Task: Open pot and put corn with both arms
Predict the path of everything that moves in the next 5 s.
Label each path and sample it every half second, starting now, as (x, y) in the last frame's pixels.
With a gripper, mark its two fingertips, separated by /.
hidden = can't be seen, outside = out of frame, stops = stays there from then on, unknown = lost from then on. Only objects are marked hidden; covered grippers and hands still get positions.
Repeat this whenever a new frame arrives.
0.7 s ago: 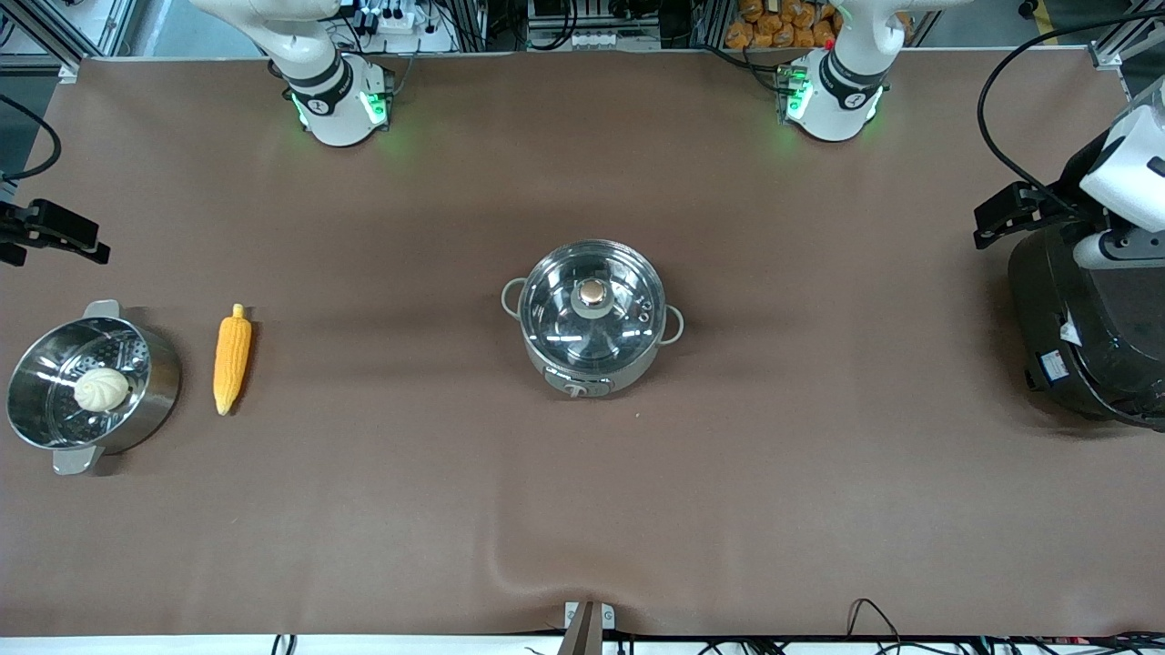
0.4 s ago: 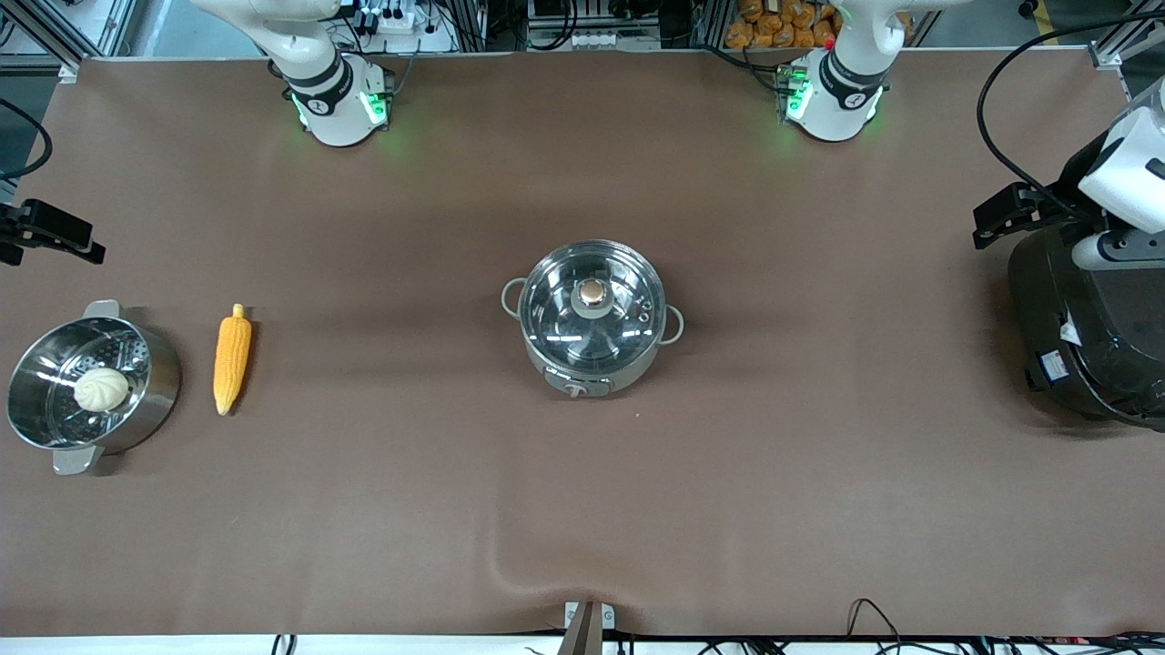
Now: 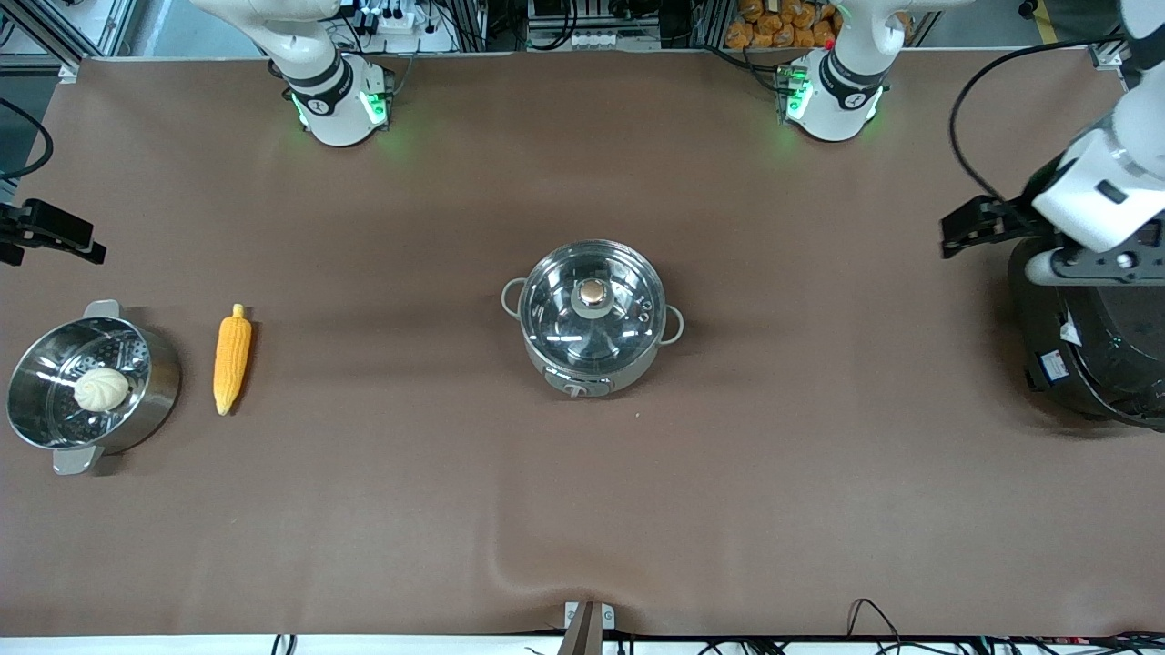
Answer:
yellow corn cob: (231, 358) (231, 358) (231, 358) (231, 358) (231, 358) (232, 358) (231, 360) (223, 359) (243, 345) (332, 330) (422, 316)
glass pot lid with knob: (592, 302) (592, 302) (592, 302) (592, 302) (592, 302) (592, 302) (592, 302) (592, 303) (622, 308) (713, 322) (804, 336)
robot's left gripper: (946, 253)/(1022, 253) (814, 264)/(883, 262) (688, 278)/(752, 269) (621, 286)/(681, 273) (580, 292)/(635, 278) (570, 305)/(622, 291) (565, 303)/(613, 291) (569, 305)/(611, 294) (575, 303)/(603, 297) (622, 294)/(655, 286) (822, 321)/(857, 316)
robot's right gripper: (27, 258)/(101, 257) (55, 277)/(126, 277) (129, 316)/(188, 320) (205, 320)/(255, 324) (207, 345)/(248, 350) (211, 352)/(249, 356) (214, 354)/(243, 357) (221, 362)/(240, 364) (204, 345)/(224, 345) (243, 342)/(264, 344) (391, 322)/(411, 329)

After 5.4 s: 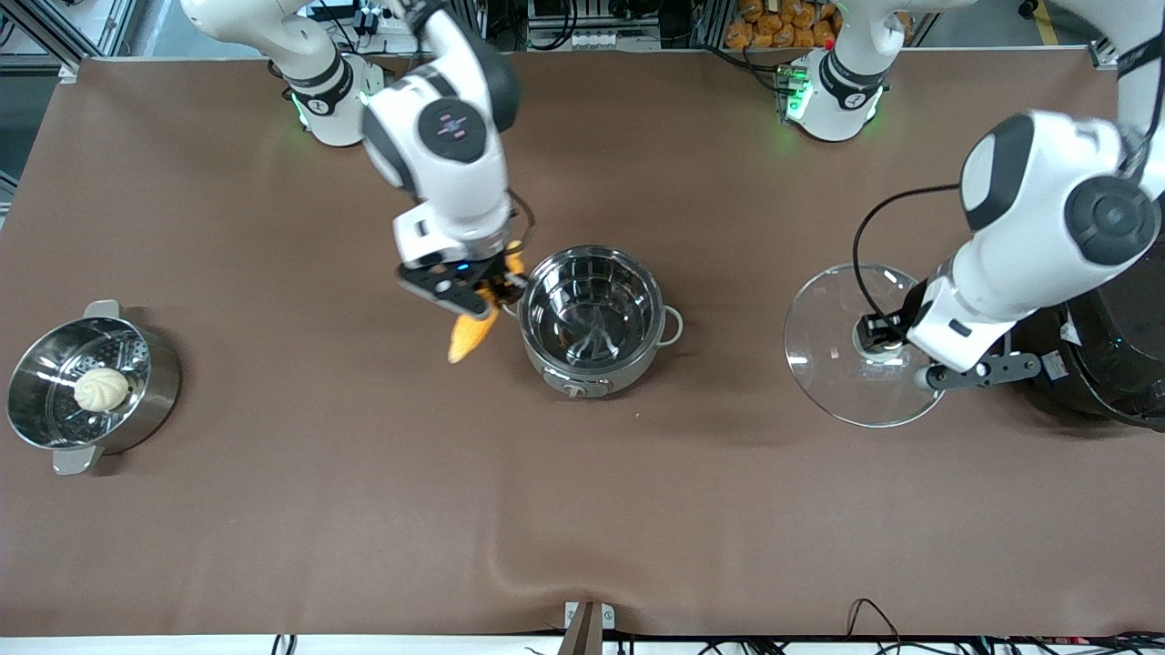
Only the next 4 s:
yellow corn cob: (486, 306) (542, 308) (583, 316) (595, 326) stops
robot's left gripper: (866, 345)/(898, 340) (853, 352)/(880, 347) (855, 343)/(879, 337) (862, 351)/(891, 344) (898, 358)/(956, 346) (972, 310)/(1050, 301) (992, 291)/(1071, 279) (996, 275)/(1076, 264) (992, 268)/(1073, 261)
robot's right gripper: (482, 295)/(500, 304) (550, 319)/(566, 329) (558, 293)/(589, 317) (446, 307)/(493, 339) (288, 336)/(348, 358) (140, 308)/(212, 315) (81, 272)/(148, 275) (47, 265)/(122, 271) (55, 259)/(129, 264)

